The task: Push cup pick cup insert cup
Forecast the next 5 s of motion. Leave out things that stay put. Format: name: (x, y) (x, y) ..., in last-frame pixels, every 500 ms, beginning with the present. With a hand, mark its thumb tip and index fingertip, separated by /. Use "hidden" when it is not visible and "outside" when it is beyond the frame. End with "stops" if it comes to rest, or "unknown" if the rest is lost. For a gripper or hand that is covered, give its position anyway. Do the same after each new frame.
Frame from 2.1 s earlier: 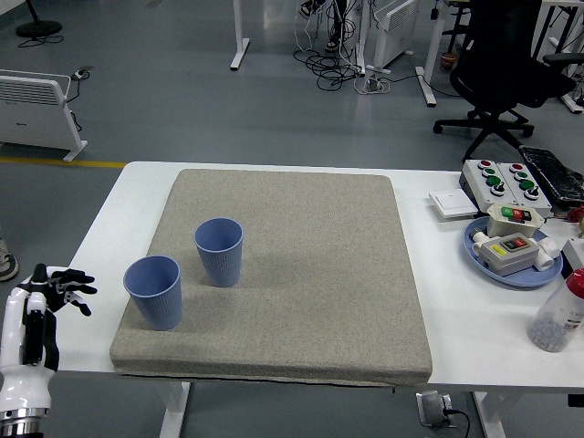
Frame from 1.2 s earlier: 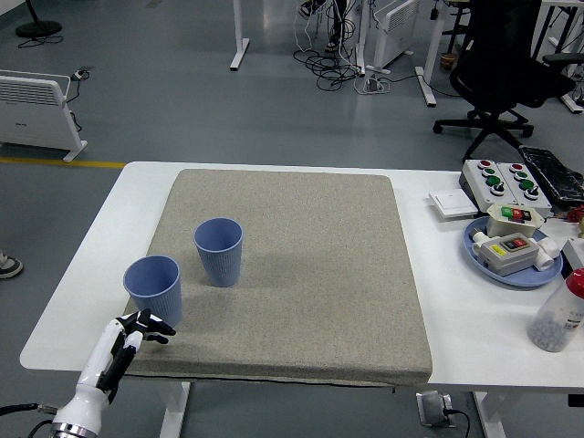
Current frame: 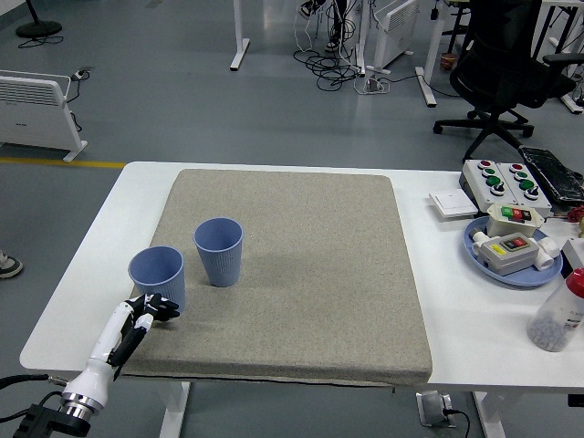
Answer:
blue ribbed cup: (158, 281) (163, 271) (167, 261) (168, 250) (168, 242) (168, 237) (167, 234) (167, 229) stops
white and black robot hand: (158, 296)/(176, 306) (166, 284)/(184, 294) (173, 271)/(193, 282) (178, 256)/(197, 267) (179, 246)/(196, 257) (182, 243)/(198, 254) (178, 240)/(193, 252) (174, 234)/(190, 246) (174, 230)/(190, 242) (162, 227)/(178, 240) (169, 232)/(183, 223)

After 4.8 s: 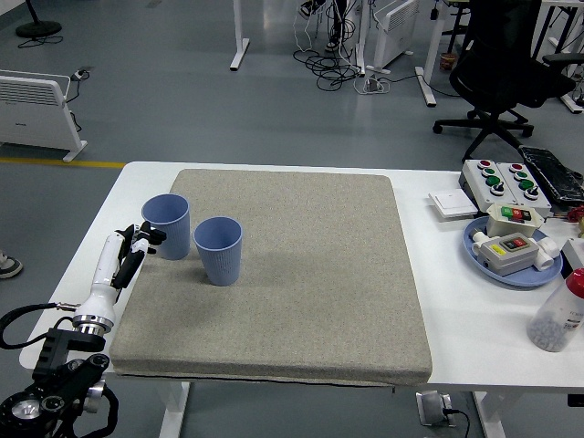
blue ribbed cup: (219, 251) (219, 251) (219, 251) (219, 251) (219, 251) (223, 249) (228, 203) (172, 165) (155, 183) (160, 185) (166, 218)
white and black robot hand: (147, 224)/(164, 235) (201, 246)/(210, 205) (234, 263)/(243, 194) (230, 266)/(250, 208) (227, 265)/(246, 216) (230, 262)/(245, 222) (235, 219)/(251, 175) (181, 180)/(193, 136) (165, 194)/(174, 153) (170, 196)/(179, 157) (180, 195)/(177, 131)

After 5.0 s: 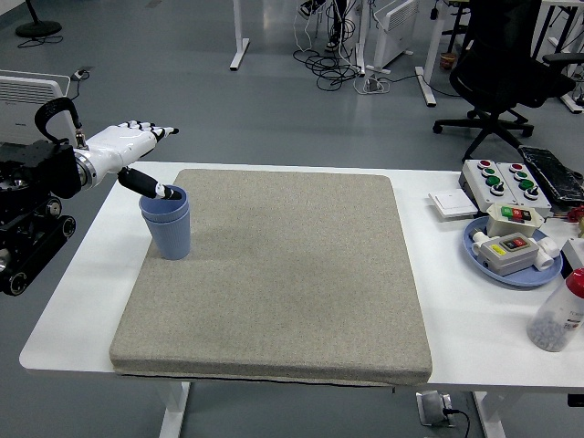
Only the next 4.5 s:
white and black robot hand: (180, 195)/(177, 131) (153, 117)/(130, 90) (56, 196)/(77, 183) (7, 254)/(37, 240) (0, 269)/(13, 253) (0, 266)/(9, 249) (0, 269)/(8, 253) (0, 260)/(4, 244) (0, 258)/(0, 242) (0, 263)/(2, 246)

